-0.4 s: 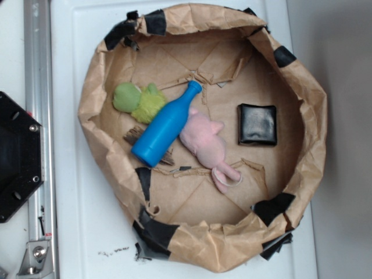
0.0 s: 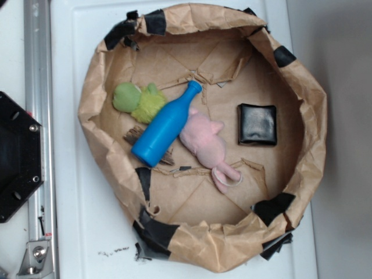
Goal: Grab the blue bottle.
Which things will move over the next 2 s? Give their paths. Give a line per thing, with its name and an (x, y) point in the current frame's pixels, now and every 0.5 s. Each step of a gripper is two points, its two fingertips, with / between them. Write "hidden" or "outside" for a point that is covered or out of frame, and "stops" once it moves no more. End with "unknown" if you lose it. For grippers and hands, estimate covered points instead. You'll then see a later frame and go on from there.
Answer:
blue plastic bottle: (165, 126) (168, 124) (181, 115) (193, 106) (201, 100)
robot gripper: outside (139, 92)/(134, 153) (161, 90)/(160, 140) (182, 87)/(187, 127) (195, 85)/(202, 119)

